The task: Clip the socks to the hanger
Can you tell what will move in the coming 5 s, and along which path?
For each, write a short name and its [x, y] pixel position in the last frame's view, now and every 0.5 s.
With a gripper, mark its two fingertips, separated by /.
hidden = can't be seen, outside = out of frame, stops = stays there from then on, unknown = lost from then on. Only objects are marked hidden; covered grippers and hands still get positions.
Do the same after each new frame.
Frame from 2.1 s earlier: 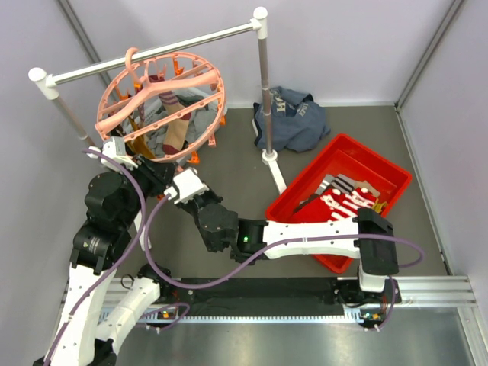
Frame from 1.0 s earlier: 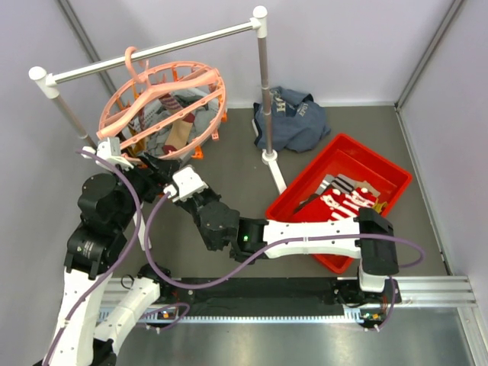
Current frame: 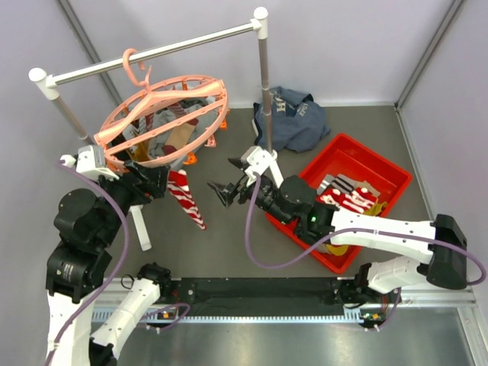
red and white striped sock: [185, 197] [194, 191] [202, 187] [198, 190] [191, 195] [195, 193] [203, 189] [211, 185] [202, 179] [209, 186] [194, 187]
robot's left gripper: [141, 170]/[166, 165] [144, 175]/[170, 177] [163, 176]/[185, 185] [165, 172]/[187, 178] [163, 172]/[185, 175] [154, 171]/[177, 172] [131, 177]/[157, 170] [123, 179]/[149, 171] [123, 179]/[150, 172] [123, 180]/[149, 173] [131, 180]/[157, 177]
robot's right gripper: [209, 179]/[228, 158] [194, 179]/[206, 160] [192, 164]/[199, 153] [195, 160]/[198, 155] [177, 175]/[180, 170] [178, 174]/[183, 166] [212, 163]/[221, 152] [218, 148]/[230, 136] [209, 145]/[223, 133] [212, 137]/[216, 133] [206, 152]/[209, 149]

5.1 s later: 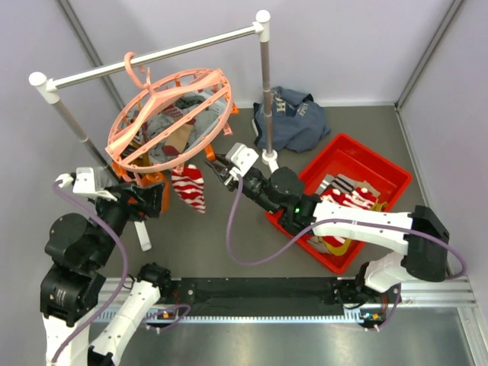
round pink clip hanger: [169, 120] [162, 118] [158, 114] [161, 111] [166, 107] [171, 106] [171, 107] [171, 106] [172, 105] [169, 103] [160, 105]
red and white striped sock: [189, 187] [184, 192] [178, 194] [182, 193] [186, 191] [187, 188] [191, 185] [195, 186] [189, 187] [193, 193] [187, 189]
robot's left gripper: [136, 181]/[162, 181] [165, 175]/[186, 189] [183, 156]/[202, 165] [178, 161]/[193, 163] [190, 154]/[201, 155] [193, 144]/[201, 145] [193, 152]/[201, 154] [195, 151]/[201, 150] [198, 148]/[200, 148] [199, 147]/[199, 147] [201, 146]/[202, 146]
robot's right gripper: [205, 157]/[208, 153] [198, 174]/[200, 170] [196, 175]/[198, 171] [199, 170]/[202, 167] [198, 168]/[201, 165] [198, 167]/[200, 165] [198, 169]/[200, 167] [196, 171]/[198, 169] [196, 171]/[198, 169] [207, 176]/[216, 166] [254, 183]/[268, 172]

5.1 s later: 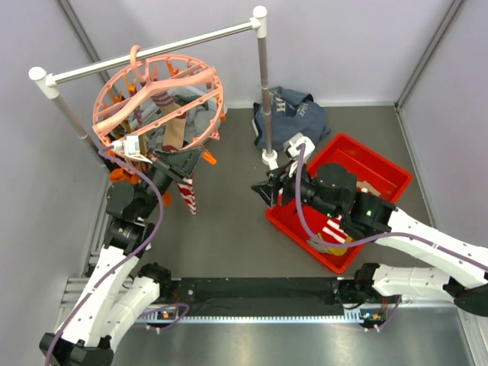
round pink clip hanger: [158, 105] [155, 105] [152, 105] [150, 106] [149, 106] [152, 104] [161, 99] [168, 94] stops
red and white striped sock: [186, 188] [191, 185] [190, 185] [189, 186] [185, 190] [187, 188] [191, 183] [190, 174] [189, 182] stops
robot's left gripper: [201, 146]/[202, 146] [202, 144]/[202, 144] [202, 142]/[202, 142] [201, 141]/[201, 141] [192, 141]/[199, 138] [181, 148]/[194, 149] [192, 152]/[204, 150] [197, 139]/[206, 139] [203, 137]/[207, 137] stops
robot's right gripper: [253, 184]/[266, 173] [217, 176]/[229, 160] [205, 156]/[211, 148] [204, 154]/[207, 149] [205, 154]/[206, 152] [204, 152]/[205, 151] [206, 150]/[208, 149] [207, 149]/[208, 148] [206, 149]/[207, 148] [204, 161]/[219, 149] [284, 175]/[305, 170]

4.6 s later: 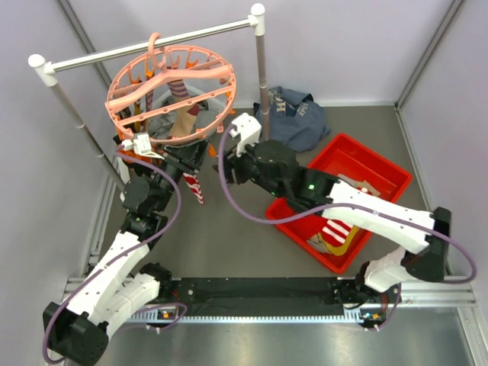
red and white striped sock: [347, 215] [347, 215] [347, 215] [347, 215] [347, 214] [345, 212] [345, 212] [346, 212] [343, 202] [312, 187] [259, 181]
robot's right gripper: [215, 164]/[233, 151] [305, 187]/[326, 186] [350, 203]/[363, 210] [355, 197]/[365, 205] [358, 198]/[361, 200] [356, 194]/[360, 196] [354, 195]/[359, 198] [355, 194]/[357, 195] [361, 179]/[361, 179] [307, 166]/[307, 166] [251, 167]/[251, 167]

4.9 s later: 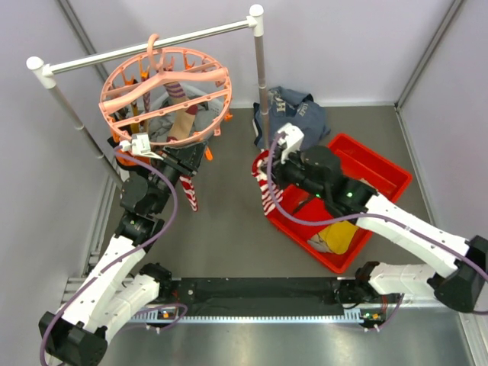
round pink clip hanger: [165, 96] [165, 96] [167, 96] [166, 97] [165, 98] [165, 98] [168, 97] [174, 105] [177, 108] [180, 105] [181, 104]
red and white striped sock: [266, 181] [237, 182] [227, 179] [223, 178] [223, 178] [223, 178] [221, 176] [213, 166] [216, 184] [226, 160] [242, 154]
red and white striped sock: [188, 184] [191, 181] [188, 184] [189, 182] [188, 183] [189, 183] [188, 184] [177, 154] [183, 196] [208, 170] [227, 172]
robot's left gripper: [201, 140]/[204, 140] [201, 141]/[204, 140] [202, 141]/[205, 140] [201, 141]/[205, 141] [199, 141]/[203, 141] [199, 141]/[203, 141] [196, 143]/[205, 144] [179, 143]/[199, 145] [160, 158]/[183, 161] [157, 183]/[183, 182] [101, 204]/[131, 198]
robot's right gripper: [262, 167]/[262, 166] [231, 166]/[231, 166] [220, 164]/[220, 164] [217, 164]/[217, 163] [216, 162]/[216, 162] [215, 162]/[216, 162] [213, 158]/[213, 158] [209, 159]/[215, 154] [236, 166]/[259, 151] [286, 167]/[317, 159] [363, 175]/[395, 180]

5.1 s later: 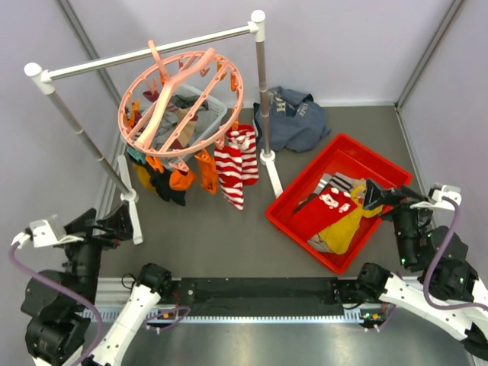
red and white striped sock: [245, 154] [243, 132] [242, 128] [243, 132] [242, 139] [240, 156] [233, 158] [224, 163] [211, 184] [215, 182] [232, 162]
red and white striped sock: [230, 175] [236, 145] [240, 147] [239, 149] [235, 159] [225, 169] [219, 173] [211, 176] [184, 193] [193, 190] [214, 176]
robot's left gripper: [93, 208]/[123, 201] [79, 216]/[108, 206] [79, 217]/[108, 206] [82, 215]/[111, 205] [88, 214]/[116, 204] [91, 213]/[120, 204] [104, 208]/[133, 201] [105, 207]/[133, 201] [105, 206]/[133, 200] [104, 206]/[133, 200] [98, 210]/[126, 202]
robot's right gripper: [370, 178]/[401, 184] [381, 182]/[413, 188] [380, 187]/[412, 191] [307, 182]/[337, 169] [260, 149]/[282, 132] [235, 131]/[250, 111] [222, 146]/[233, 123] [208, 175]/[217, 144] [193, 200]/[199, 166] [195, 196]/[207, 164] [295, 150]/[325, 144]

